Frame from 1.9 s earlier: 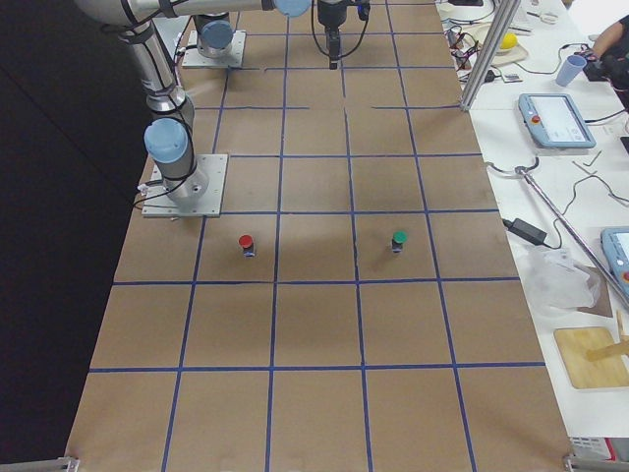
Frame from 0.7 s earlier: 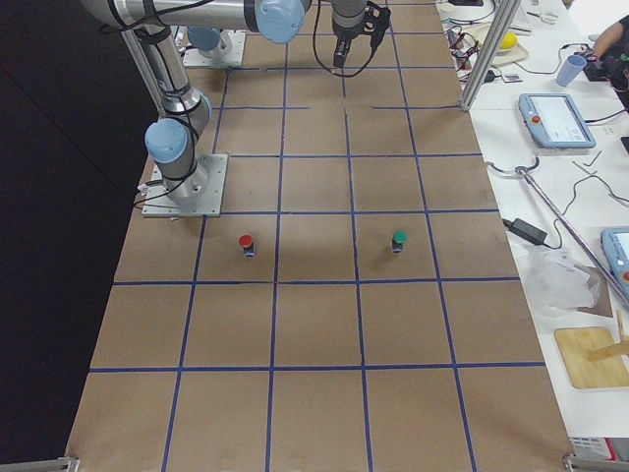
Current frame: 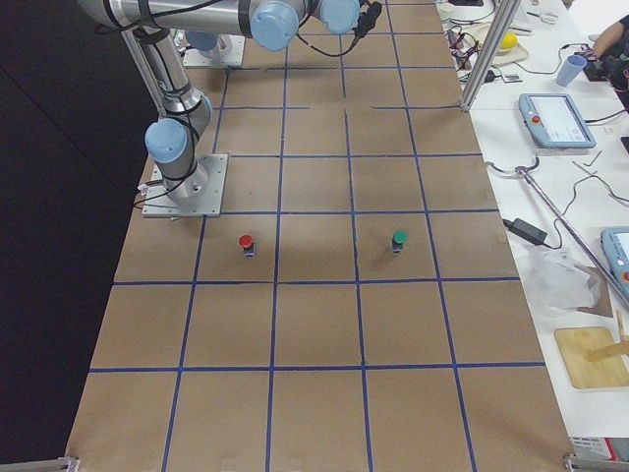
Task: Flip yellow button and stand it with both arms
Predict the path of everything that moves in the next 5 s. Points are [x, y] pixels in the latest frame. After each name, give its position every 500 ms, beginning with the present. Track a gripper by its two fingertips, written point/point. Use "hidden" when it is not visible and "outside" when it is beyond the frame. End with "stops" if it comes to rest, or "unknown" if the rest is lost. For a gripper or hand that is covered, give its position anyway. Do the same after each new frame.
yellow push button: hidden hidden hidden hidden hidden hidden [322, 65] [320, 113] [318, 161] [316, 198] [316, 217]
black two-finger gripper: [331, 29]/[334, 23] [329, 24]/[332, 18] [327, 20]/[331, 15] [327, 18]/[331, 13] [328, 18]/[332, 13] [326, 27]/[331, 24] [319, 62]/[326, 63] [317, 110]/[324, 111] [314, 157]/[322, 158] [312, 194]/[321, 195] [311, 213]/[321, 214]

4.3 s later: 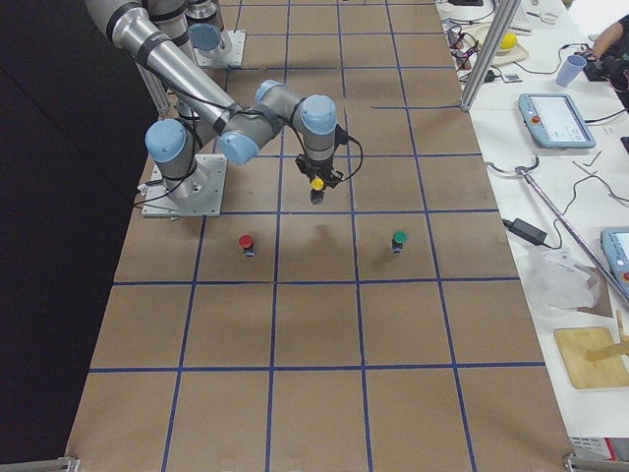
yellow push button: [316, 191] [316, 210] [316, 228] [317, 241] [318, 247] stops
black two-finger gripper: [313, 187]/[321, 188] [312, 206]/[321, 207] [311, 225]/[321, 226] [311, 237]/[323, 239] [311, 240]/[328, 242] [315, 220]/[333, 217] [322, 190]/[339, 183] [334, 144]/[346, 137] [345, 98]/[353, 91] [350, 67]/[354, 59] [344, 58]/[345, 51]

